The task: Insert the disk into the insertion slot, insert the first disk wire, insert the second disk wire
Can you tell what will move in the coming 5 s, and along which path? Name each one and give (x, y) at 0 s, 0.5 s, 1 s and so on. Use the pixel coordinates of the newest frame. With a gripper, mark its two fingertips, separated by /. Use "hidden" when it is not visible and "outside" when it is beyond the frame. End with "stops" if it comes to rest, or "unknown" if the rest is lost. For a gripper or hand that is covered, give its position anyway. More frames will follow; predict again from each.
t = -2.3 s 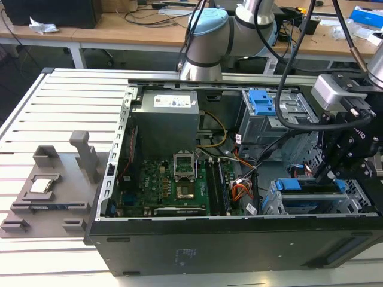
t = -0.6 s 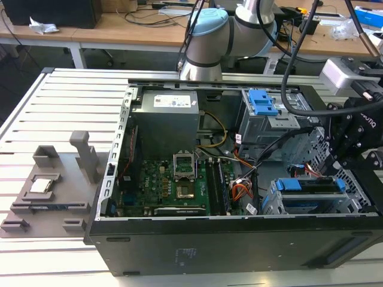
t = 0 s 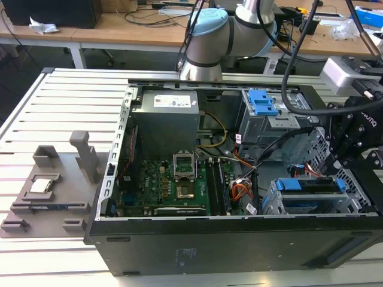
gripper: (330, 168)/(331, 168) (331, 167)/(331, 167) (331, 167)/(331, 167) (331, 167)/(331, 167) (331, 167)/(332, 167) (328, 162)/(335, 172) (322, 161)/(328, 171) (314, 161)/(319, 171) (310, 162)/(315, 172) (306, 162)/(312, 172) (303, 157)/(309, 167)

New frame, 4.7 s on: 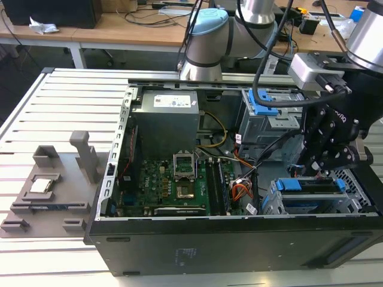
blue SATA cable with black connector: (294, 169) (294, 169) (294, 169) (294, 169) (294, 170) (294, 170) (294, 170) (294, 170) (298, 170) (302, 169) (305, 169)
gripper: (305, 161)/(311, 170) (302, 157)/(308, 166) (298, 159)/(304, 168) (297, 163)/(303, 172) (297, 165)/(303, 173) (298, 167)/(301, 171) (298, 167)/(301, 171) (300, 168)/(303, 172) (301, 170)/(304, 174) (308, 171)/(311, 175) (310, 171)/(313, 175)

